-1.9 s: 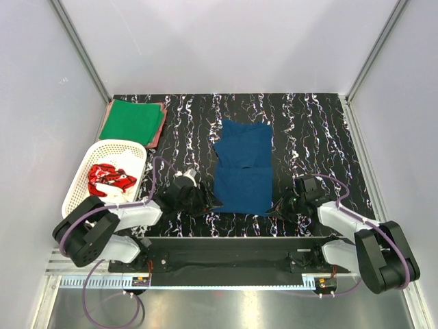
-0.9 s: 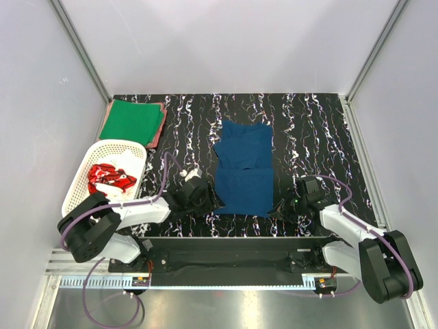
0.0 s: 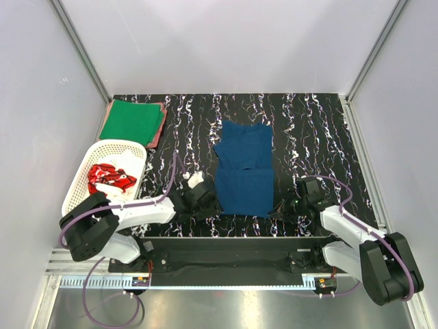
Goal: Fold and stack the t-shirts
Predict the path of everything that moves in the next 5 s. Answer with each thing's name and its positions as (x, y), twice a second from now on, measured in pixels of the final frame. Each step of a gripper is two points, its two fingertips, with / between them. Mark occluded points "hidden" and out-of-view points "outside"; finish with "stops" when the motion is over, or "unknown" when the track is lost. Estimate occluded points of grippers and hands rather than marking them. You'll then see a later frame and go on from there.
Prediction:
blue t-shirt: (244, 169) (244, 169) (246, 172) (243, 174) (243, 166) (244, 160) (245, 154) (246, 149) (246, 149) (245, 149) (244, 154)
robot's left gripper: (211, 214)/(221, 211) (211, 215)/(220, 212) (214, 214)/(214, 214) (212, 212)/(212, 212) (211, 192)/(211, 192) (211, 157)/(211, 157) (220, 131)/(220, 131) (224, 126)/(224, 125) (216, 116)/(222, 114) (216, 150)/(224, 149) (219, 160)/(219, 160)
robot's right gripper: (269, 215)/(269, 215) (269, 215)/(269, 215) (271, 218)/(271, 218) (274, 214)/(274, 214) (275, 200)/(275, 200) (272, 166)/(272, 166) (277, 145)/(277, 145) (275, 133)/(275, 133) (270, 129)/(279, 135) (266, 145)/(279, 153) (266, 166)/(269, 168)

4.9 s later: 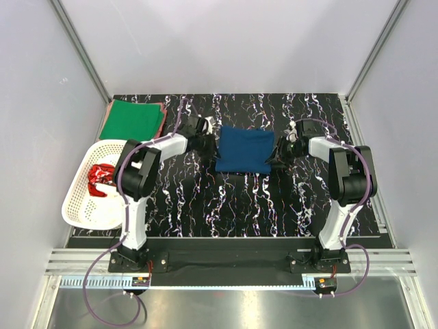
blue t-shirt: (245, 150) (238, 173) (236, 178) (236, 178) (236, 178) (236, 169) (231, 163) stops
robot's left gripper: (220, 158)/(220, 158) (205, 187)/(211, 186) (206, 156)/(216, 155) (209, 159)/(217, 159) (215, 157)/(215, 157) (214, 146)/(214, 146) (208, 144)/(211, 143) (198, 136)/(205, 134) (211, 160)/(217, 158) (191, 153)/(203, 150) (194, 169)/(206, 166)
robot's right gripper: (266, 163)/(270, 165) (261, 191)/(269, 195) (259, 167)/(269, 171) (258, 163)/(264, 166) (261, 163)/(261, 163) (260, 150)/(260, 150) (255, 148)/(261, 152) (260, 148)/(260, 148) (253, 158)/(253, 159) (254, 157)/(256, 158) (253, 164)/(255, 166)

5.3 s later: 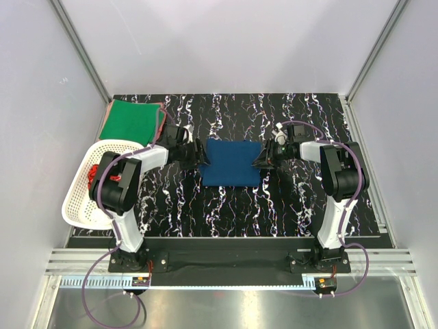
blue t-shirt: (231, 163) (231, 163) (231, 163) (229, 161) (220, 156) (217, 157) (216, 158) (213, 155) (206, 148) (200, 141) (177, 126)
robot's left gripper: (197, 167)/(210, 164) (204, 165)/(215, 163) (212, 165)/(212, 165) (208, 159)/(208, 159) (200, 149)/(200, 149) (193, 156)/(198, 156) (189, 156)/(200, 154) (193, 153)/(202, 151) (197, 145)/(197, 145) (186, 127)/(186, 127) (166, 111)/(166, 111)
robot's right gripper: (253, 165)/(255, 166) (253, 164)/(255, 166) (253, 164)/(255, 166) (257, 150)/(260, 152) stops

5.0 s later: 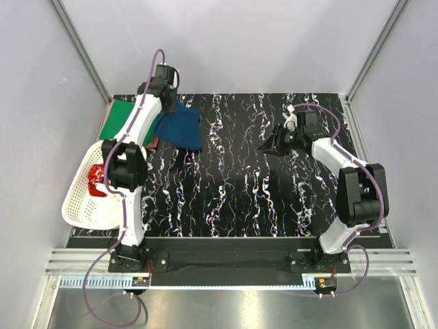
blue t-shirt: (177, 126) (146, 117) (139, 119) stops
robot's left gripper: (166, 111)/(166, 111) (131, 102)/(132, 102) (121, 116)/(121, 116) (119, 110)/(119, 110) (113, 107)/(113, 107) (107, 102)/(120, 99) (146, 118)/(159, 116) (148, 119)/(160, 116) (181, 133)/(199, 140) (185, 156)/(201, 162) (184, 154)/(200, 162)
robot's right gripper: (259, 150)/(262, 152) (259, 148)/(262, 149) (258, 148)/(261, 150) (258, 148)/(261, 150) (258, 148)/(261, 150) (257, 147)/(261, 149) (258, 148)/(261, 150) (259, 146)/(264, 148) (269, 138)/(285, 142) (272, 159)/(288, 164) (275, 157)/(292, 161)

